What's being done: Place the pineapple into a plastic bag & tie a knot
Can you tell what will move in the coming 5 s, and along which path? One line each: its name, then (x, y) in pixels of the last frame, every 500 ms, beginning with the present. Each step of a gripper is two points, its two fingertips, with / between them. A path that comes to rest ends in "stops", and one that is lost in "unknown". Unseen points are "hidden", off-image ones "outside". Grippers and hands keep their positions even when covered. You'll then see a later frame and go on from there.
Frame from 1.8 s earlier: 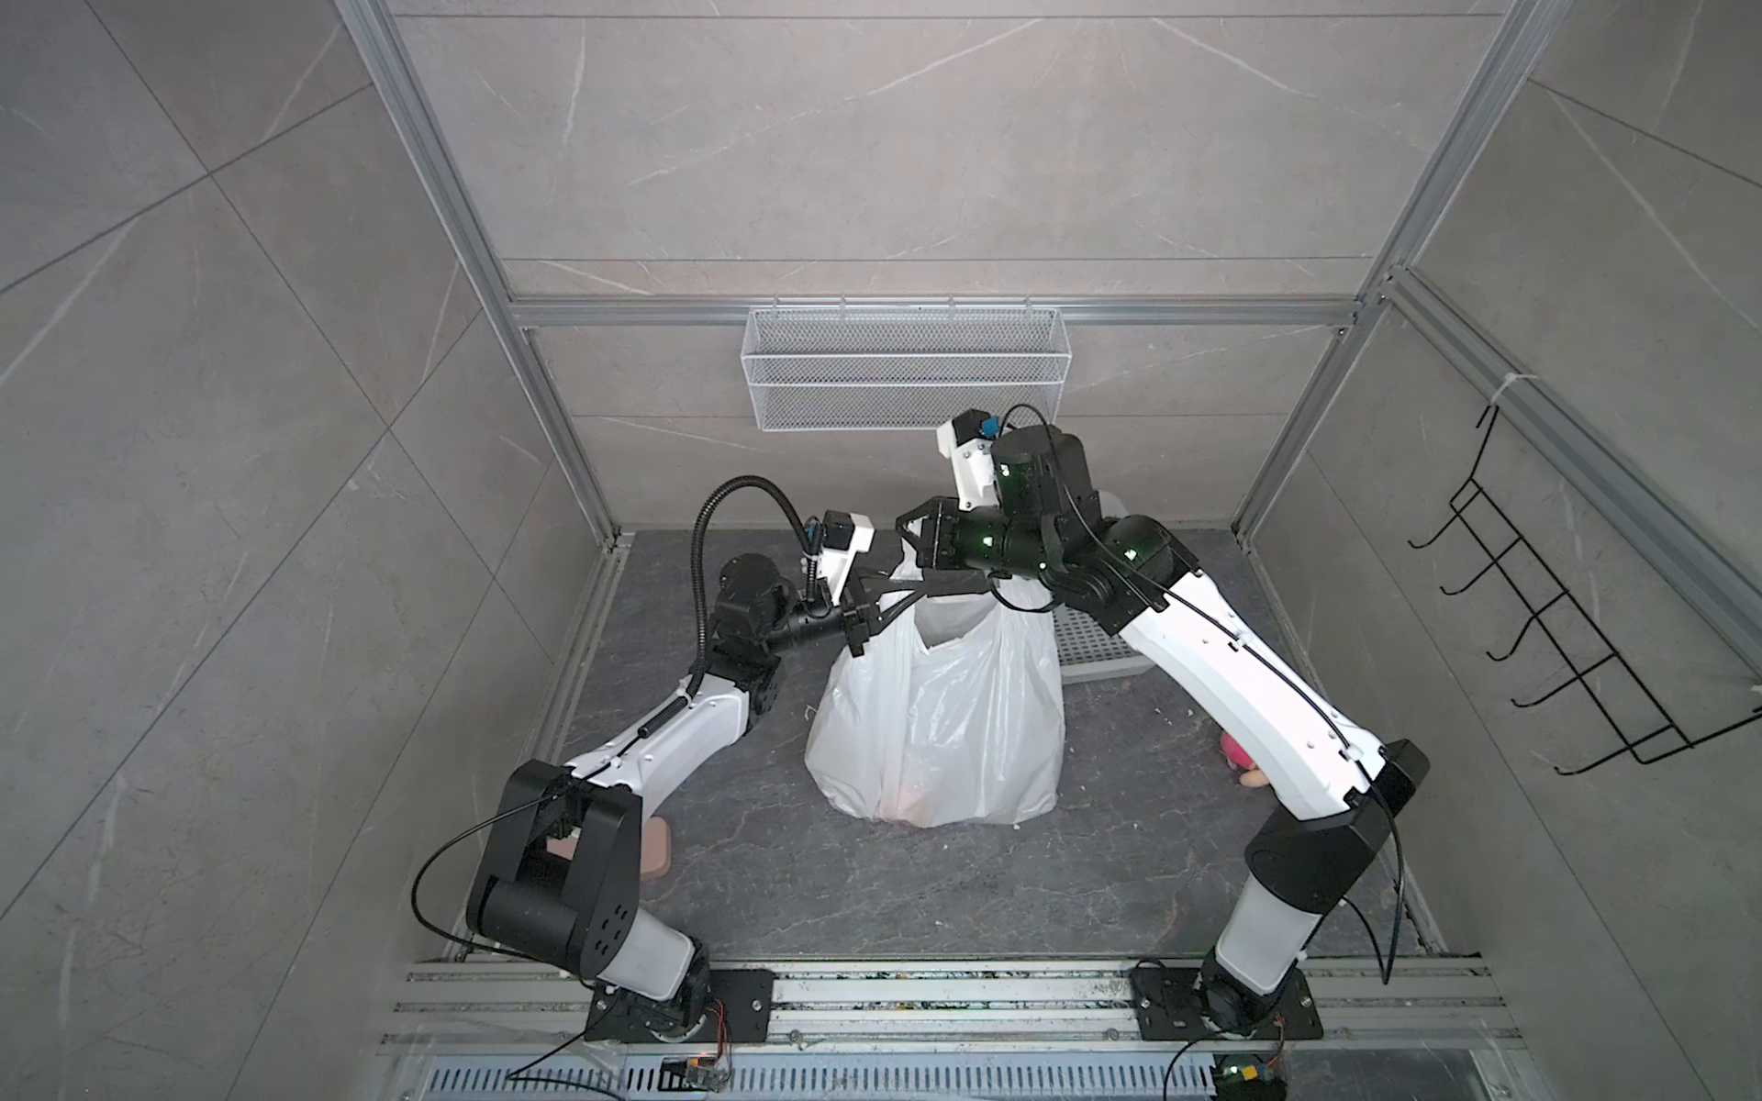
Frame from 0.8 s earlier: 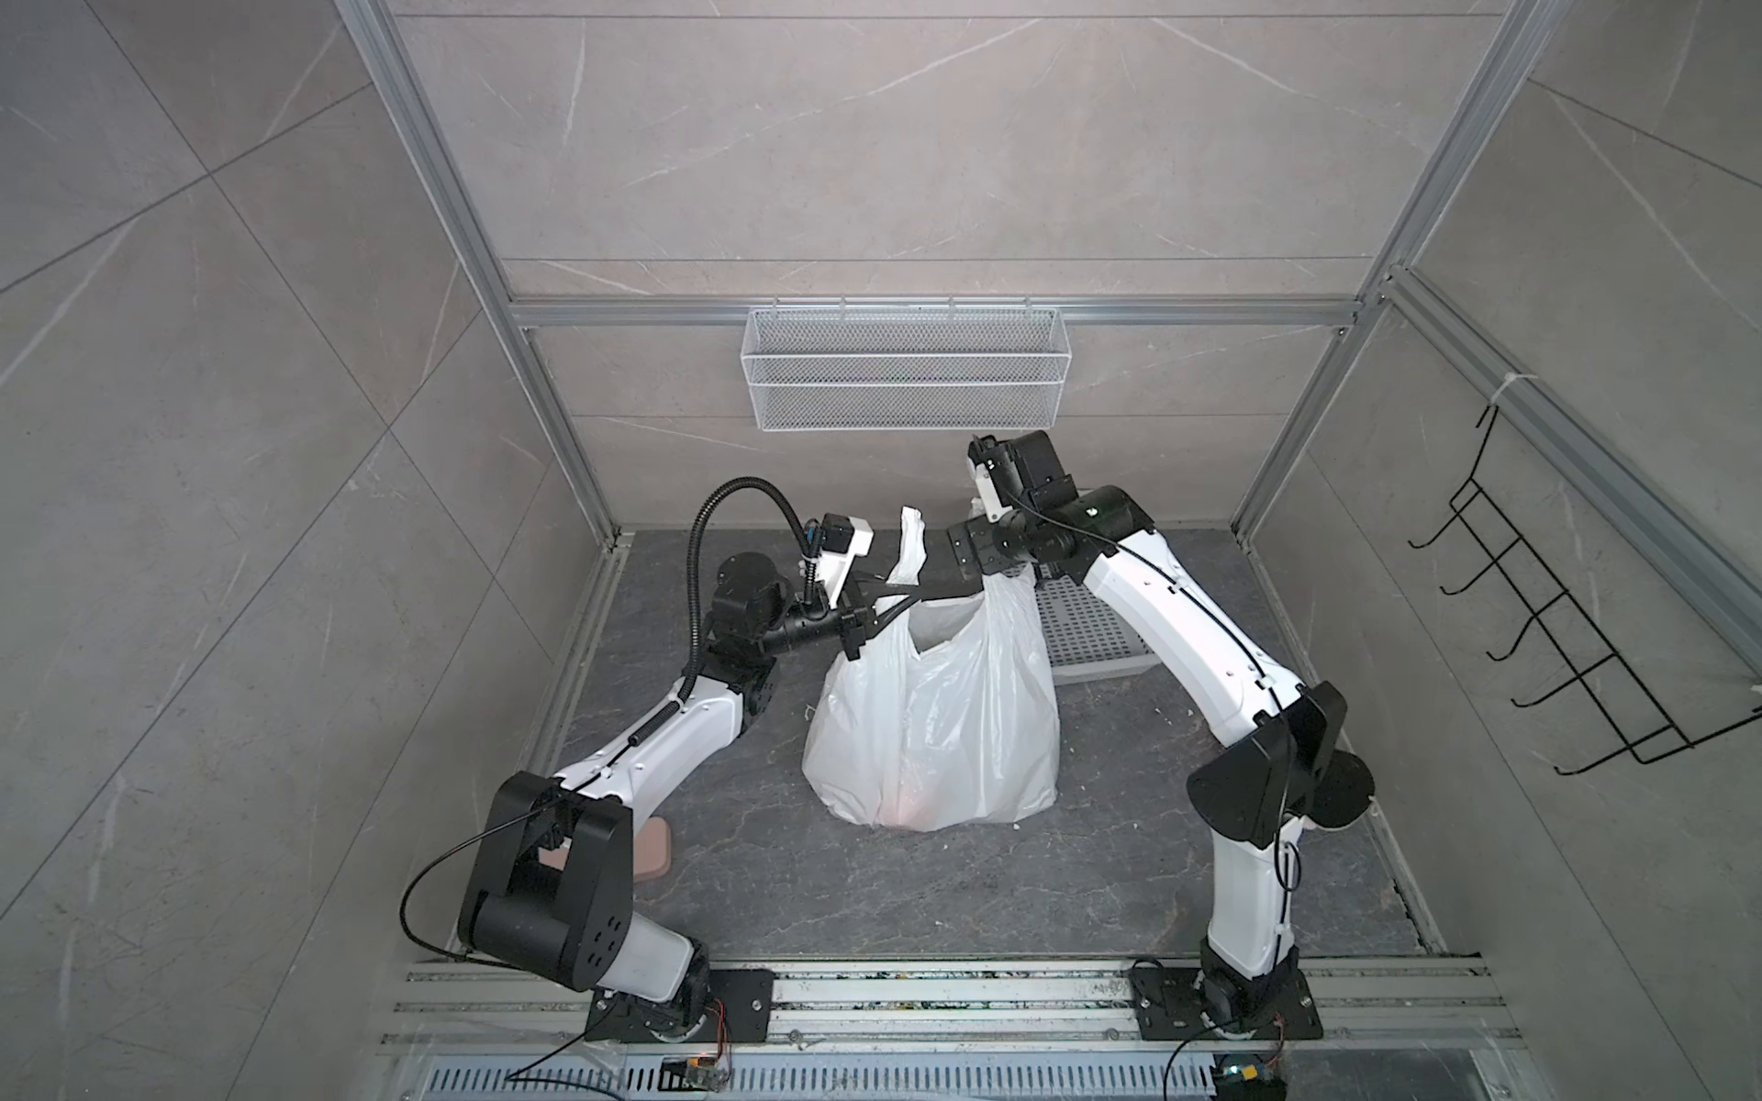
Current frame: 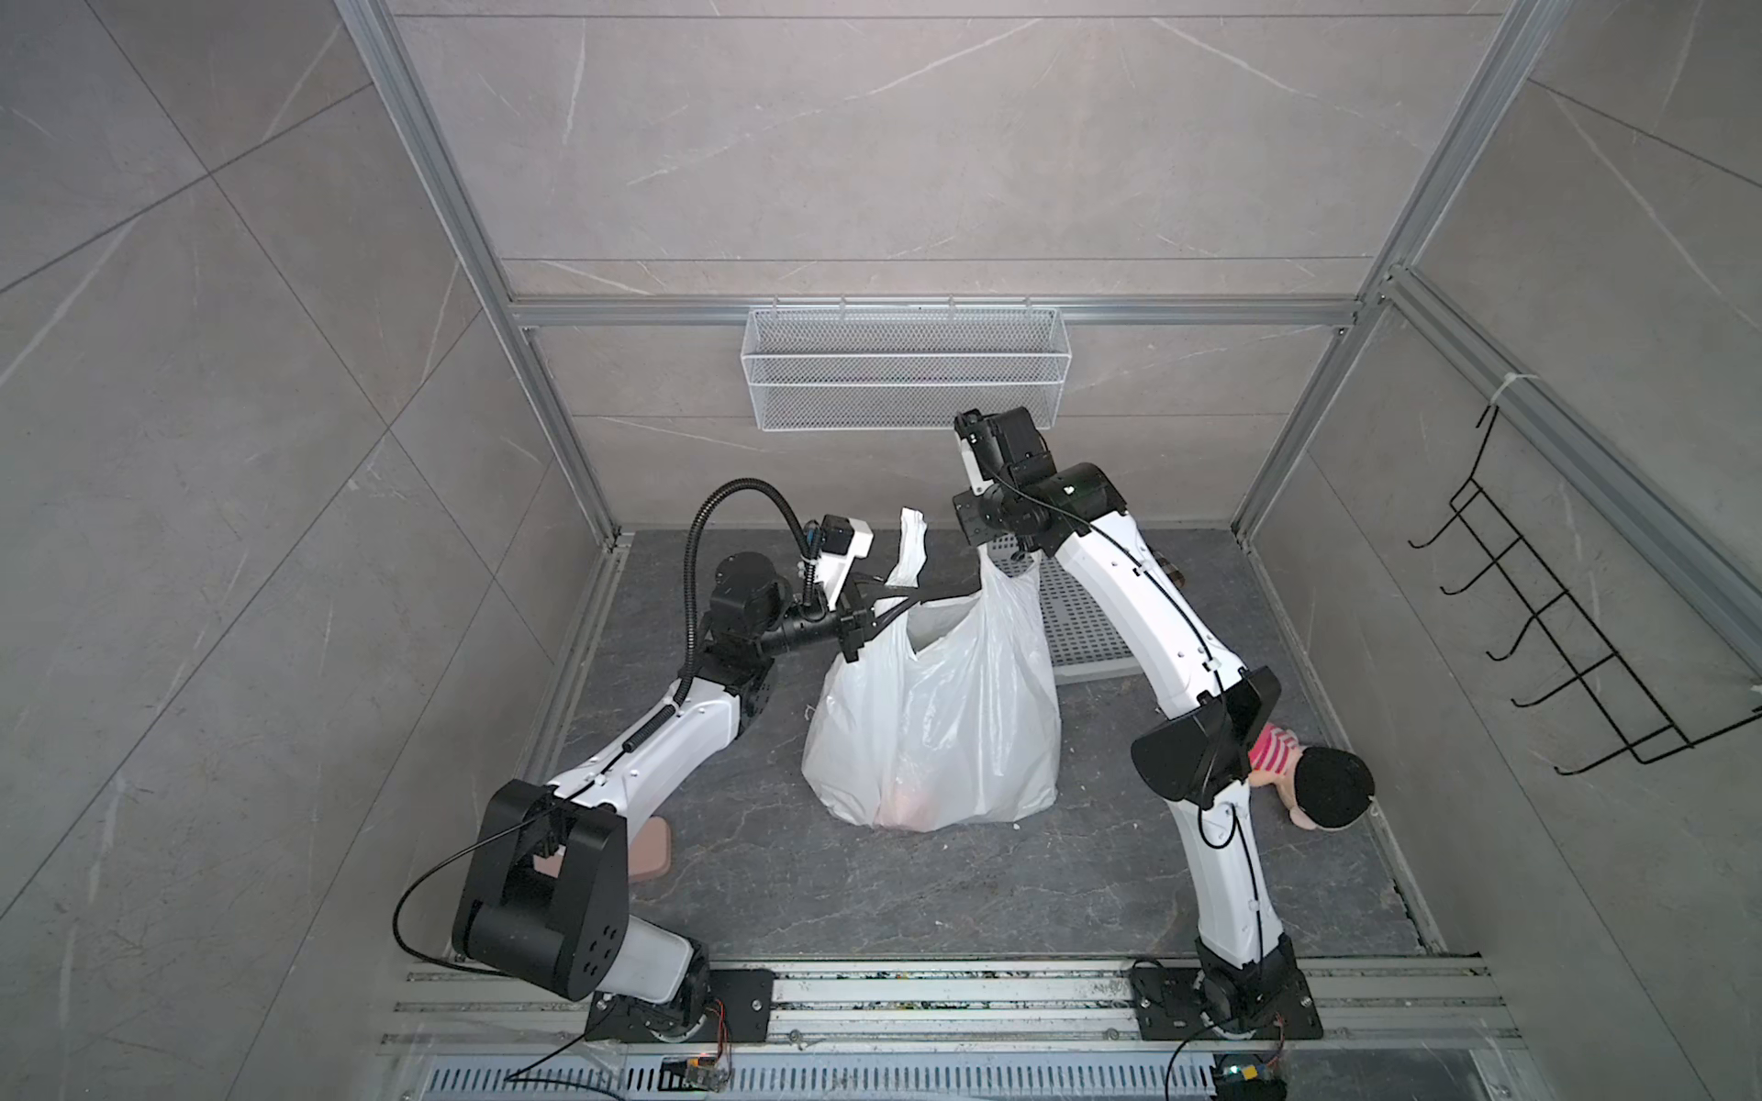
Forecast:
robot's right gripper: (983, 503)/(984, 503) (1001, 512)/(1002, 512) (951, 549)/(952, 549) (894, 572)/(894, 572) (894, 559)/(895, 558) (889, 562)/(890, 562) (887, 573)/(888, 572) (887, 567)/(887, 566) (905, 573)/(928, 547) (923, 533)/(956, 527) (906, 528)/(912, 528)

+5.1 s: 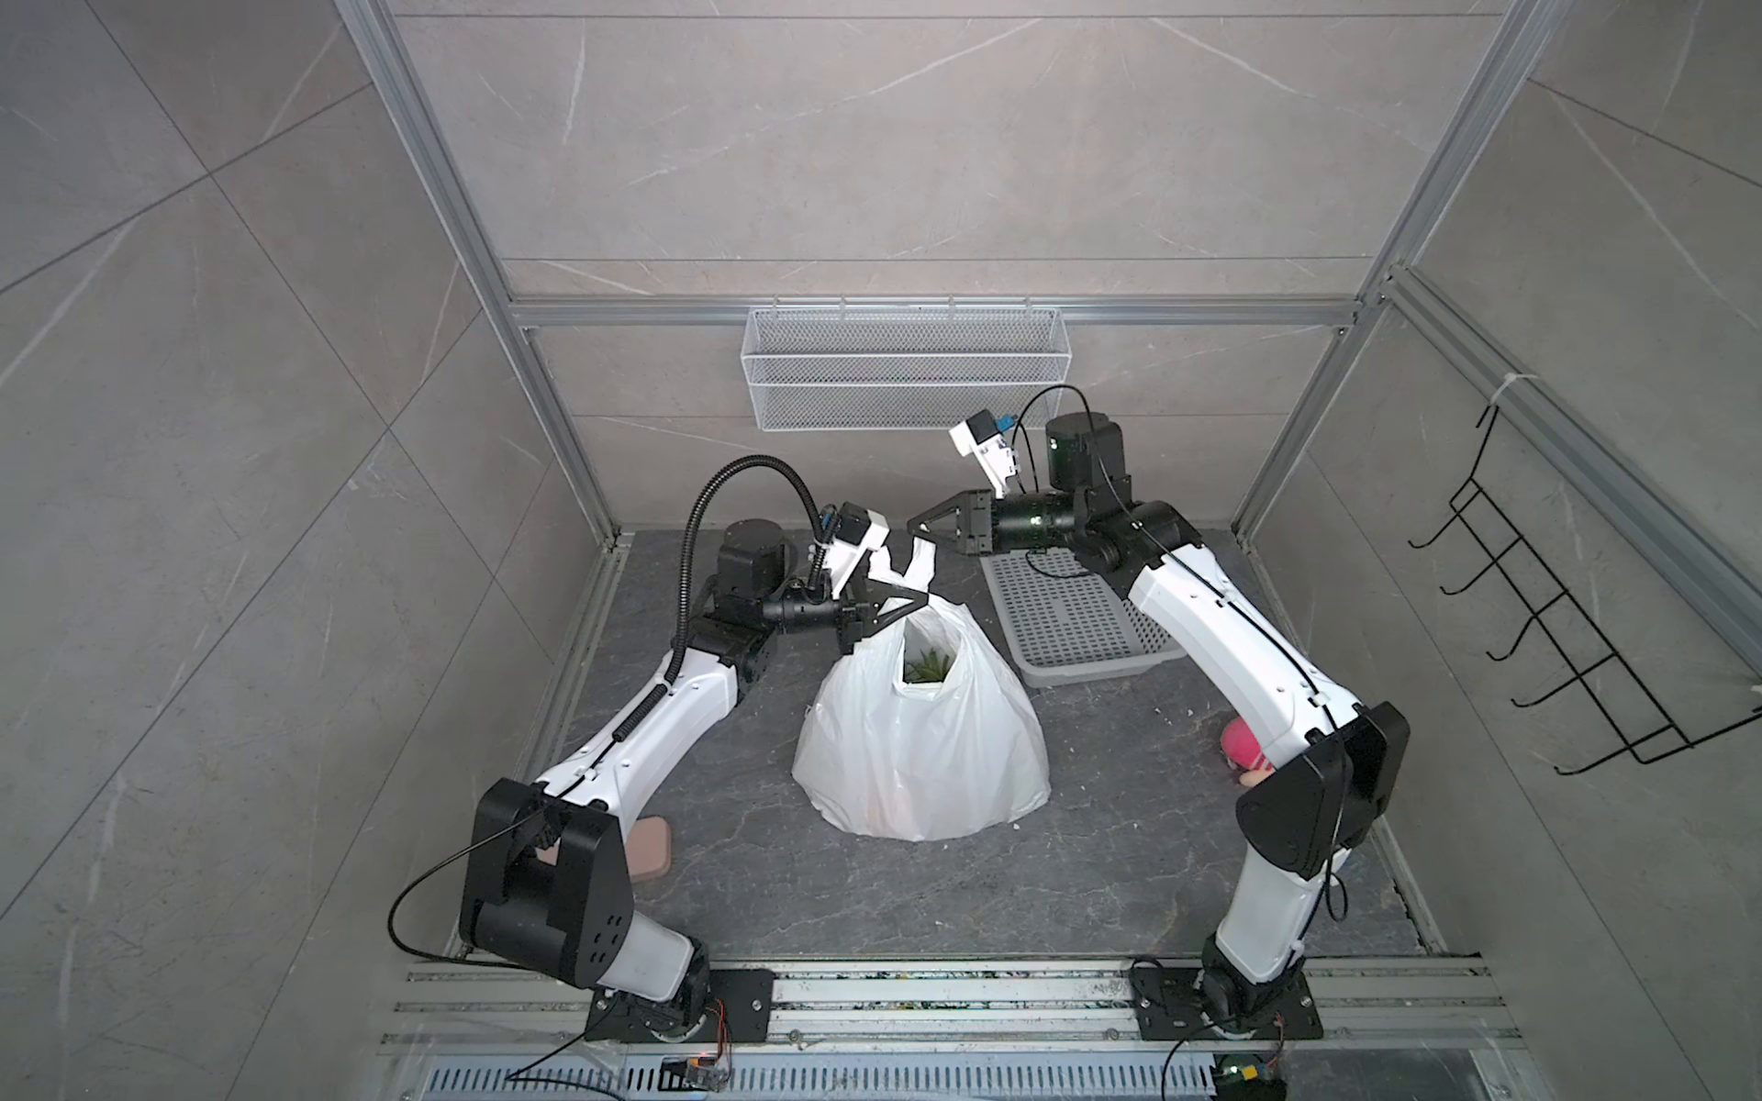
robot's left gripper: (926, 600)/(926, 600) (922, 599)/(922, 600) (921, 604)/(921, 604) (921, 603)/(921, 603) (922, 606)/(922, 606) (918, 607)/(920, 612) (912, 612)/(914, 618) (908, 607)/(912, 617) (905, 613)/(912, 624) (865, 590)/(887, 610) (848, 657)/(874, 686)
robot's right gripper: (908, 528)/(910, 528) (923, 551)/(924, 551) (928, 579)/(928, 579) (904, 629)/(904, 629) stops

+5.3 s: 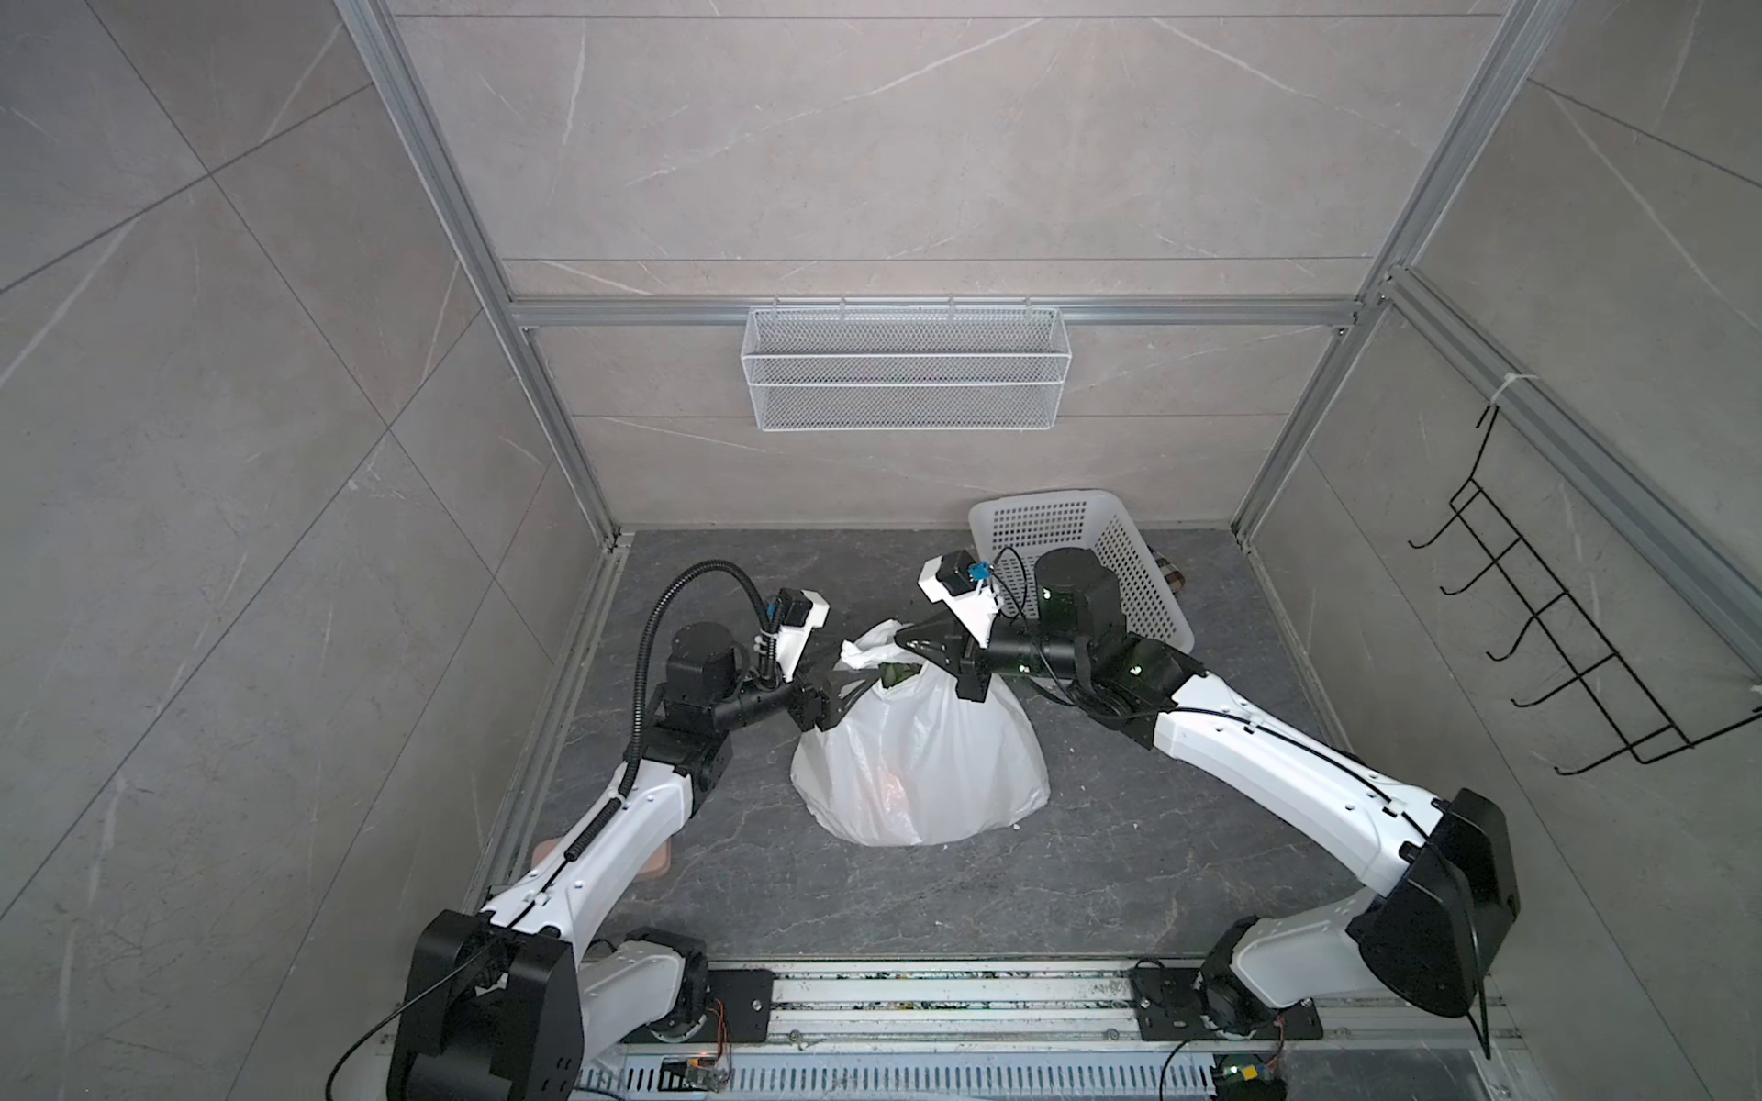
robot's left gripper: (846, 643)/(875, 673) (868, 612)/(887, 636) (902, 627)/(902, 628) (908, 627)/(908, 627) (909, 626)/(909, 626) (908, 629)/(908, 629) (908, 628)/(908, 628) (908, 627)/(908, 627) (909, 626)/(909, 626) (903, 627)/(908, 652) (921, 635)/(922, 644)
robot's right gripper: (895, 639)/(896, 638) (897, 639)/(897, 638) (890, 662)/(891, 661) (919, 643)/(939, 599) (946, 567)/(968, 550) (976, 541)/(997, 536) (915, 599)/(924, 580) (918, 656)/(918, 630) (910, 642)/(910, 640) stops

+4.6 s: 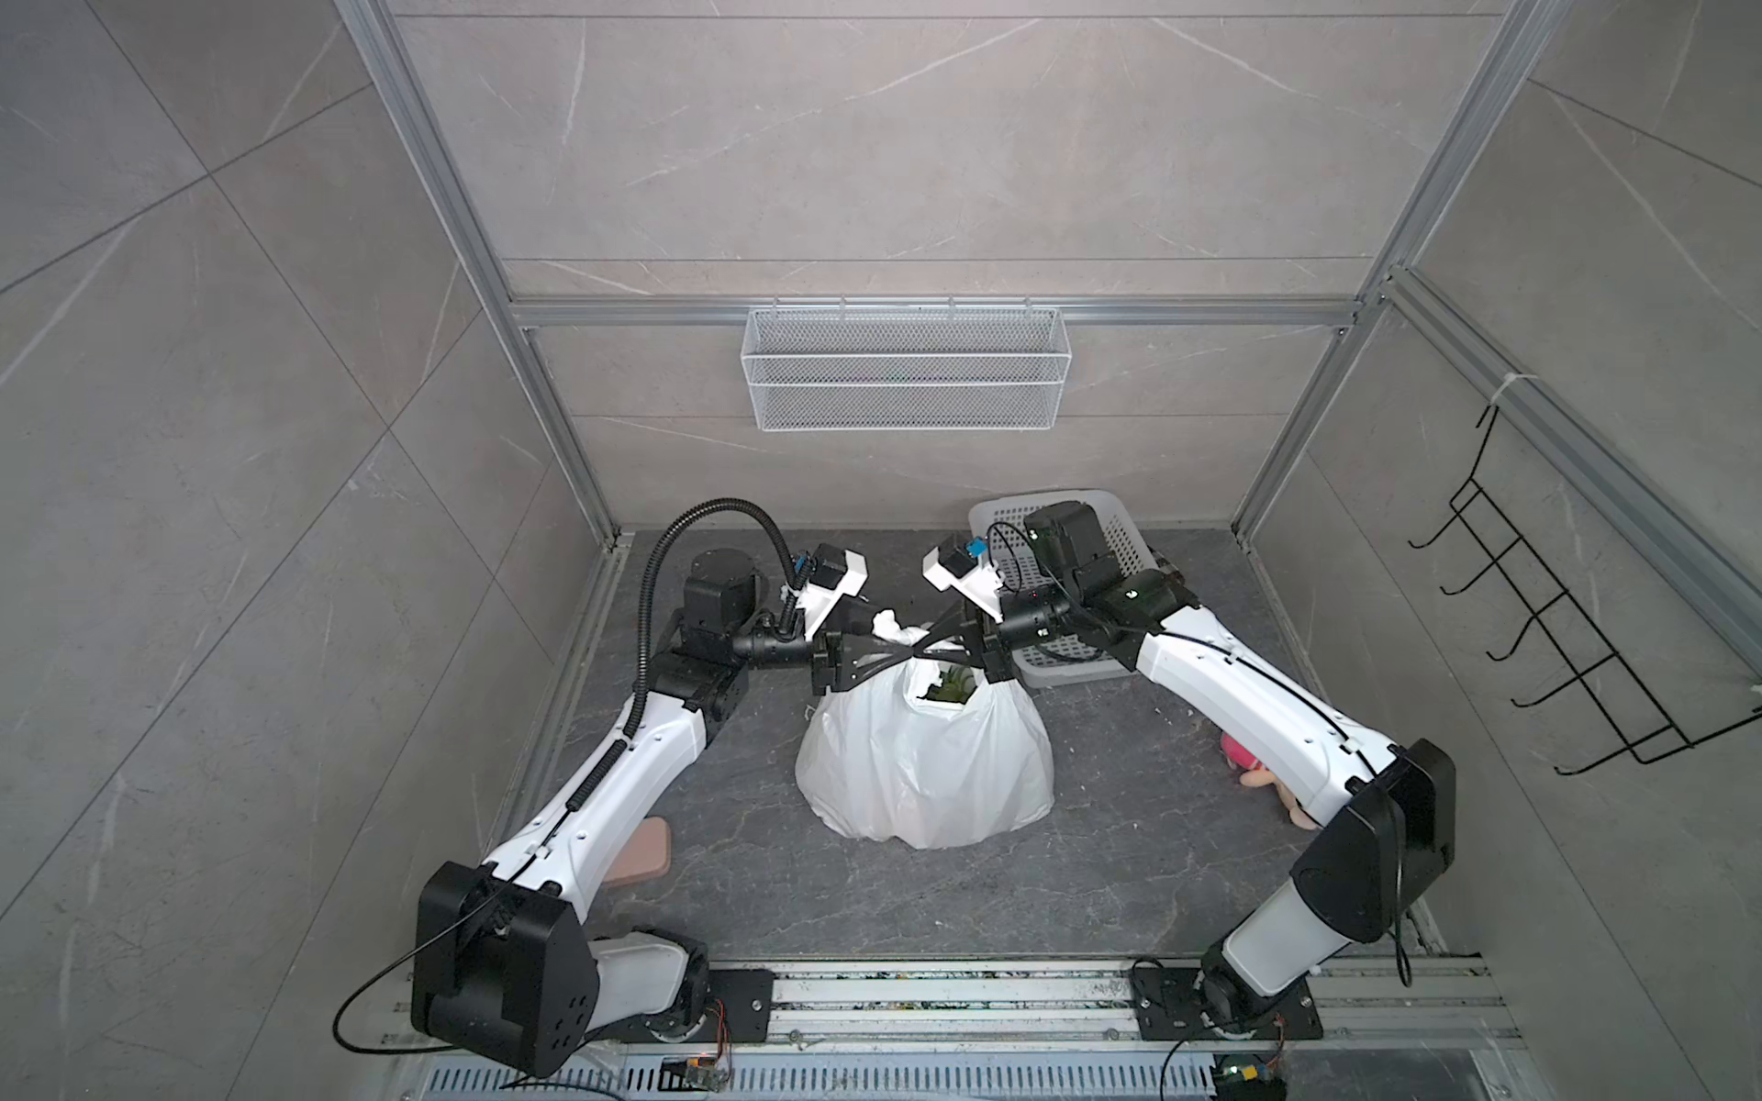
white plastic bag: (925, 740) (925, 738) (925, 731) (925, 727) (925, 727) (925, 727) (921, 730) (916, 735) (909, 736) (890, 725) (886, 722)
robot's left gripper: (904, 623)/(910, 652) (922, 641)/(922, 641) (917, 627)/(917, 627) (914, 619)/(914, 619) (914, 617)/(914, 617) (917, 618)/(917, 618) (912, 624)/(912, 624) (902, 623)/(902, 623) (891, 626)/(891, 626) (878, 609)/(878, 609) (873, 610)/(873, 610)
robot's right gripper: (911, 651)/(911, 650) (914, 650)/(914, 649) (967, 653)/(982, 616) (948, 654)/(965, 640) (927, 653)/(947, 647) (925, 641)/(931, 639) (902, 643)/(902, 643) (899, 624)/(900, 623) (872, 638)/(873, 637) (873, 585)/(874, 585) (862, 584)/(863, 584)

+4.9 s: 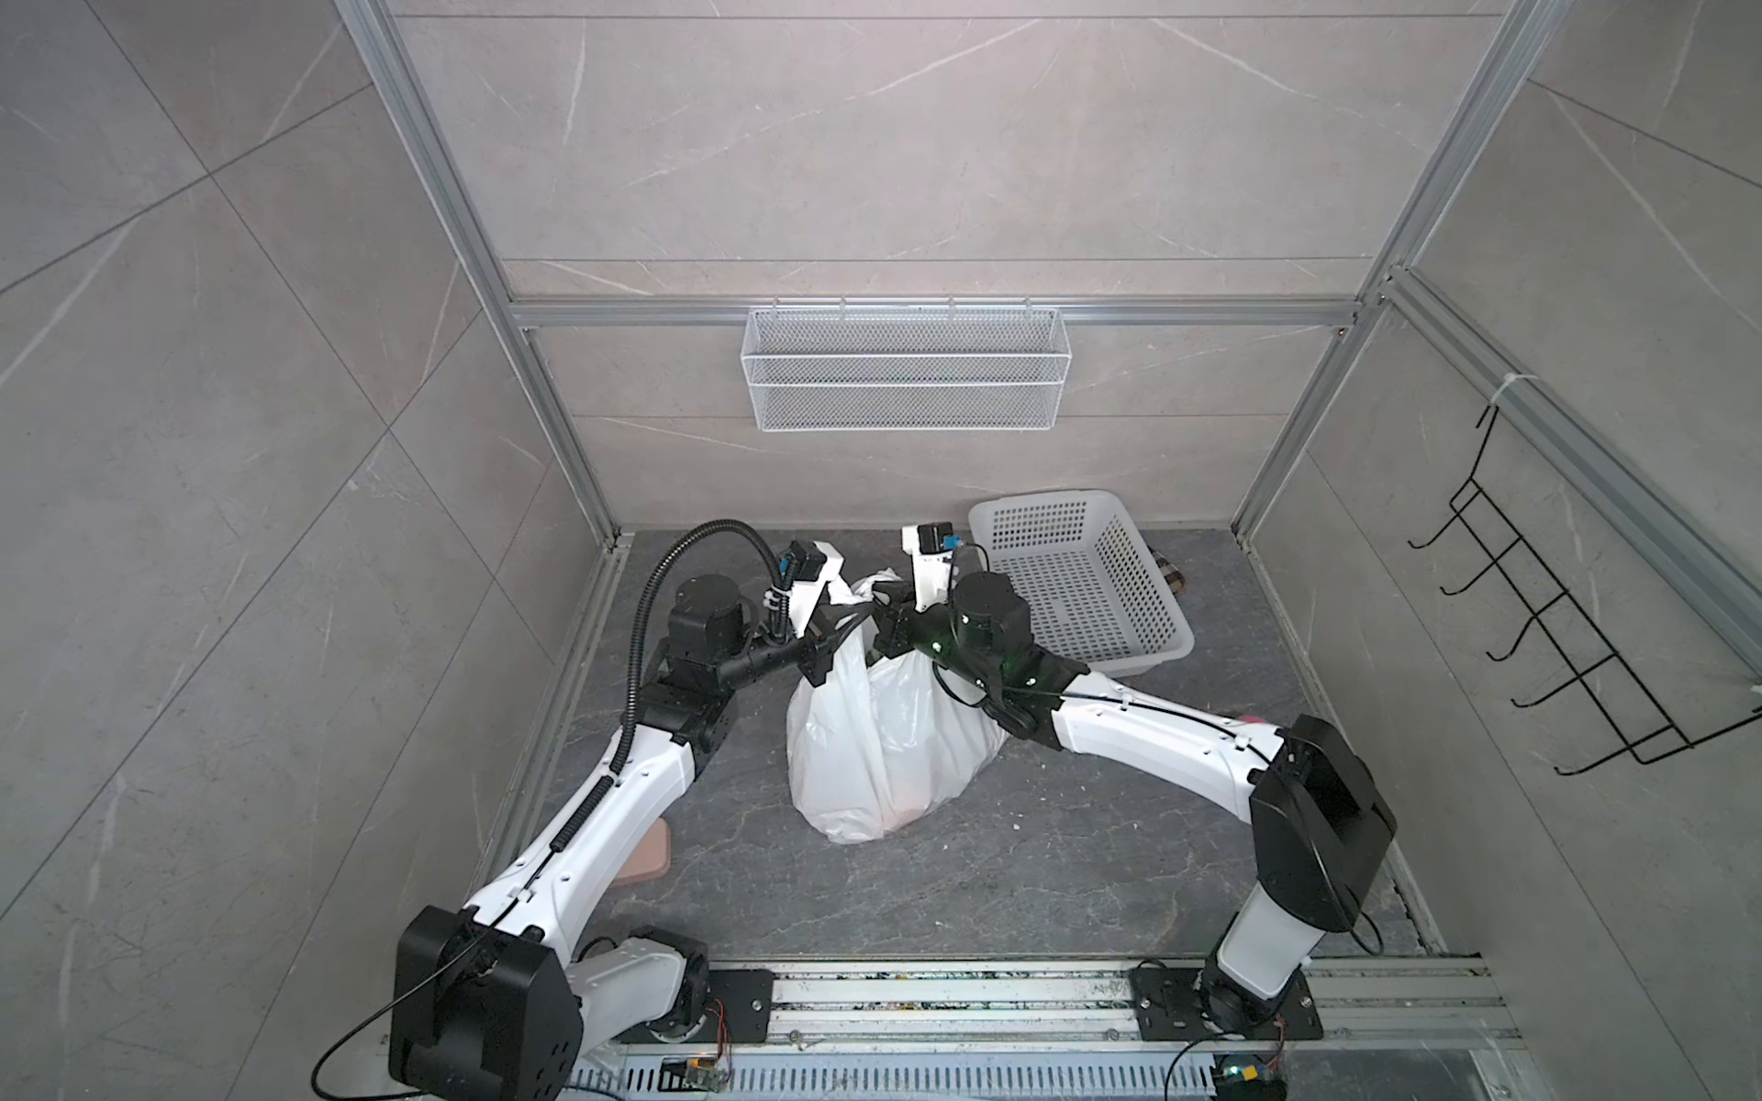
white plastic bag: (886, 721) (886, 727) (876, 735) (829, 716) (823, 727) (827, 739) stops
robot's left gripper: (874, 609)/(874, 609) (880, 620)/(880, 620) (858, 620)/(858, 620) (853, 614)/(853, 614) (847, 636)/(859, 648) (795, 666)/(830, 697) (717, 647)/(772, 656) (697, 661)/(731, 633) (741, 661)/(748, 644) (762, 657)/(765, 652) (803, 669)/(813, 662)
robot's right gripper: (860, 584)/(861, 583) (856, 608)/(856, 608) (819, 611)/(820, 611) (810, 601)/(810, 601) (805, 623)/(805, 623) (793, 622)/(793, 622) stops

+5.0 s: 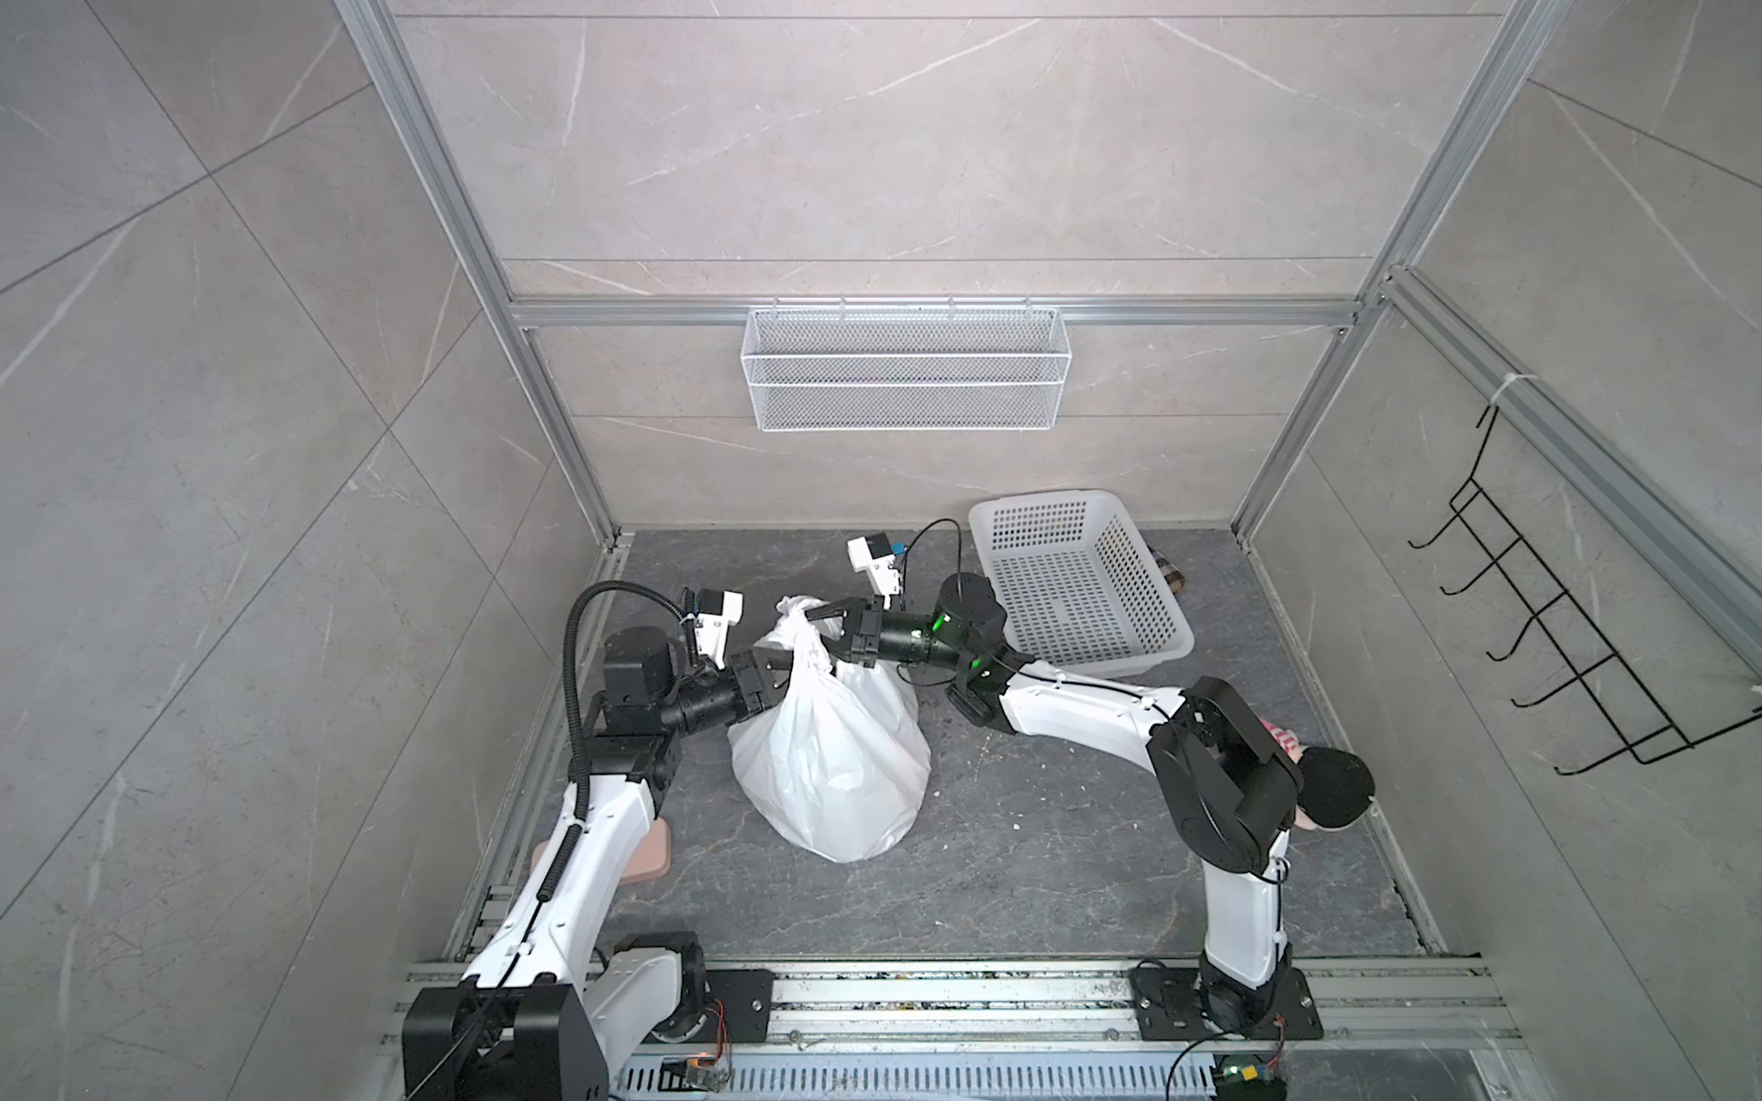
white plastic bag: (829, 740) (829, 739) (829, 738) (829, 739) (829, 740) (829, 740) (829, 740) (829, 743) (833, 748) (853, 750) (874, 747)
robot's left gripper: (803, 669)/(813, 662) (792, 648)/(806, 645) (798, 638)/(798, 638) (792, 647)/(792, 647) (792, 647)/(792, 647) (792, 646)/(792, 646) (792, 647)/(792, 647) (793, 649)/(793, 649) (793, 652)/(793, 652) (794, 674)/(794, 674) (785, 697)/(785, 697)
robot's right gripper: (789, 622)/(789, 622) (789, 621)/(789, 621) (790, 620)/(790, 620) (852, 621)/(857, 632) (817, 678)/(841, 663) (794, 693)/(815, 682) (810, 678)/(815, 676) (820, 677)/(830, 673) (837, 672)/(838, 672) (922, 642)/(923, 642) (964, 637)/(964, 638)

